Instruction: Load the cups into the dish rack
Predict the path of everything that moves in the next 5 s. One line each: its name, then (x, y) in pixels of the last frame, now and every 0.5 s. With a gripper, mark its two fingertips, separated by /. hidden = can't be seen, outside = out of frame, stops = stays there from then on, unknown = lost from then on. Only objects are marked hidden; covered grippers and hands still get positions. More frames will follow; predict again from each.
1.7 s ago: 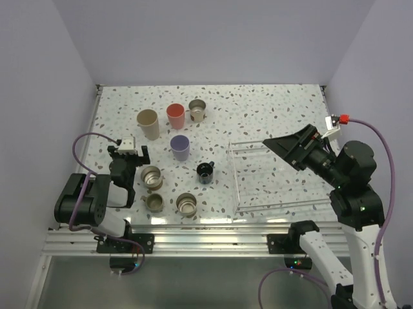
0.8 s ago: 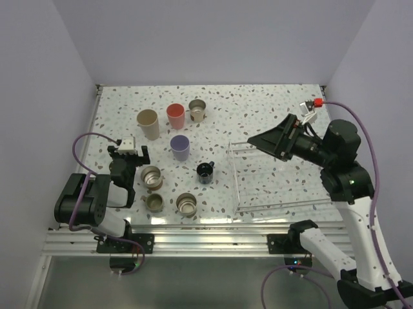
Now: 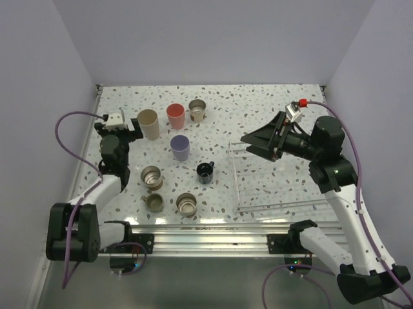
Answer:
beige cup: (148, 124) (148, 124) (148, 124) (148, 124) (149, 121) (149, 97) (173, 90) (196, 91) (199, 90) (200, 90) (222, 106)
robot's left gripper: (111, 122)/(135, 119) (123, 91)/(141, 84) (129, 113)/(140, 108) (133, 129)/(143, 125) (140, 127)/(140, 126) (136, 98)/(136, 98) (170, 90)/(170, 90) (180, 92)/(180, 92) (188, 92)/(188, 92) (187, 92)/(187, 92) (185, 101)/(188, 98)
robot's right gripper: (242, 138)/(247, 148) (248, 135)/(258, 145) (251, 139)/(263, 147) (250, 138)/(263, 146) (251, 137)/(264, 144) (253, 131)/(269, 138) (243, 101)/(247, 115) (234, 87)/(233, 103) (217, 80)/(218, 97) (211, 77)/(212, 90) (211, 80)/(215, 92)

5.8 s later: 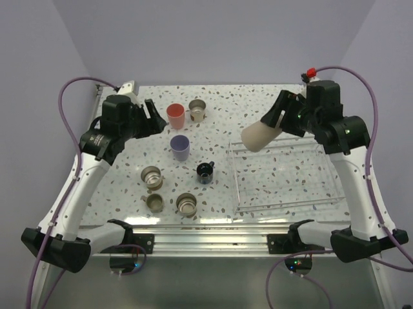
beige cup: (261, 135) (259, 152) (253, 157) (248, 157) stops
lavender cup: (180, 147) (180, 147) (180, 147) (180, 147) (180, 147) (180, 147) (181, 141) (193, 107) (189, 101) (188, 99) (196, 97)
robot's left gripper: (148, 126)/(165, 122) (152, 133)/(169, 131) (155, 138)/(171, 136) (157, 140)/(172, 138) (159, 140)/(173, 139) (164, 146)/(173, 146) (172, 141)/(173, 141) (182, 106)/(182, 106) (179, 99)/(179, 99) (178, 97)/(178, 97) (188, 96)/(188, 96)
robot's right gripper: (264, 120)/(281, 125) (255, 137)/(273, 139) (248, 146)/(266, 147) (243, 146)/(260, 147) (239, 147)/(261, 147) (246, 127)/(272, 130) (257, 120)/(285, 124) (231, 97)/(251, 104) (213, 86)/(219, 99) (208, 84)/(213, 99) (195, 88)/(200, 99)

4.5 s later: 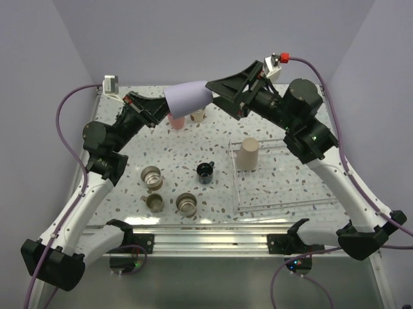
lavender cup: (188, 98) (196, 97) (195, 97) (226, 96) (265, 121) (282, 151) (277, 154) (272, 154) stops
robot's left gripper: (178, 97)/(178, 97) (188, 95)/(188, 95) (190, 94)/(191, 94) (186, 103)/(191, 101) (158, 114)/(167, 111) (159, 117)/(170, 113) (160, 109)/(171, 106) (154, 103)/(165, 100) (155, 108)/(165, 105) (159, 108)/(168, 106) (174, 113)/(174, 113)
robot's right gripper: (207, 84)/(212, 99) (195, 88)/(200, 99) (193, 85)/(200, 96) (220, 80)/(231, 89) (276, 108)/(297, 114) (276, 142)/(296, 146) (273, 148)/(291, 153) (267, 146)/(284, 152) (266, 148)/(287, 155) (279, 130)/(303, 140) (303, 136)/(329, 150)

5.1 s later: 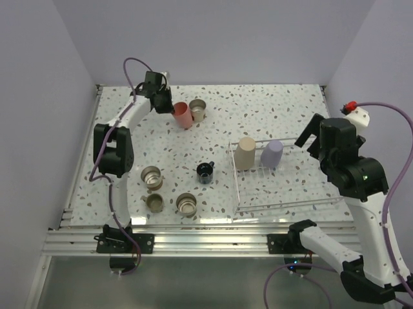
coral red cup: (182, 115) (181, 94) (192, 105) (199, 107) (198, 106) (197, 105) (197, 104) (237, 107) (281, 123) (306, 143) (299, 149)
robot's left gripper: (174, 111)/(174, 111) (171, 92)/(171, 92) (178, 104)/(178, 104) (188, 105)/(188, 105) (185, 109)/(185, 109) (185, 105)/(185, 105) (186, 108)/(187, 105) (178, 117)/(185, 111) (181, 118)/(190, 114) (182, 111)/(192, 107) (178, 111)/(188, 108)
robot's right gripper: (304, 135)/(332, 149) (282, 123)/(306, 134) (241, 104)/(248, 119) (217, 105)/(221, 120) (211, 95)/(216, 111) (204, 95)/(207, 105) (205, 95)/(210, 105) (242, 98)/(253, 106) (289, 113)/(308, 119) (306, 132)/(324, 139) (296, 146)/(312, 152)

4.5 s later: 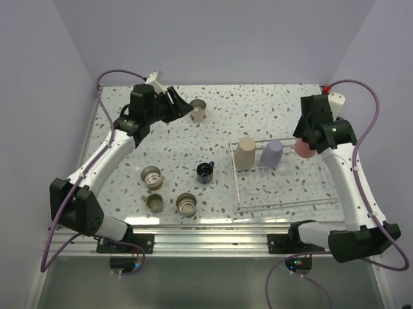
coral red cup: (306, 145) (299, 150) (292, 153) (289, 151) stops
dark blue mug: (205, 173) (205, 173) (205, 173) (205, 173) (205, 173) (205, 173) (205, 173) (205, 173) (205, 167) (212, 141) (208, 105)
robot's left gripper: (182, 111)/(192, 108) (178, 111)/(187, 108) (175, 114)/(185, 111) (176, 118)/(185, 115) (176, 119)/(185, 115) (176, 122)/(185, 119) (189, 142)/(198, 141) (195, 169)/(203, 170) (197, 171)/(199, 171) (204, 147)/(205, 147) (201, 105)/(202, 104)
robot's right gripper: (305, 134)/(323, 140) (296, 147)/(311, 153) (289, 143)/(304, 150) (285, 142)/(299, 149) (286, 143)/(301, 150) (282, 143)/(303, 153) (298, 105)/(322, 120) (306, 119)/(331, 135) (298, 123)/(325, 137) (271, 113)/(294, 123) (233, 91)/(243, 100)

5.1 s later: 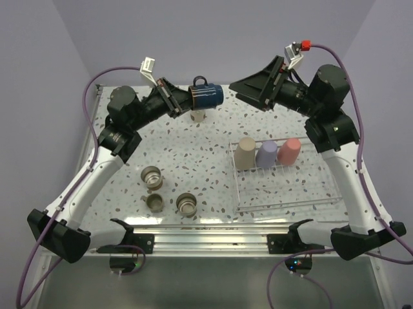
dark blue mug: (206, 95) (201, 84) (199, 82) (198, 83) (196, 86) (196, 94) (240, 116) (270, 152) (273, 177) (261, 179) (248, 179)
robot's left gripper: (203, 97)/(204, 96) (201, 85)/(201, 85) (201, 84)/(200, 83) (200, 85)/(200, 85) (197, 87)/(198, 86) (192, 101)/(199, 97) (181, 111)/(191, 107) (162, 123)/(177, 120) (162, 124)/(179, 121) (164, 125)/(181, 123) (164, 126)/(182, 124)
robot's right gripper: (231, 85)/(237, 94) (229, 80)/(228, 89) (216, 82)/(216, 89) (197, 79)/(201, 87) (194, 82)/(199, 89) (196, 90)/(203, 95) (235, 102)/(247, 104) (272, 152)/(291, 153) (271, 172)/(290, 173) (252, 179)/(269, 178) (243, 176)/(260, 175)

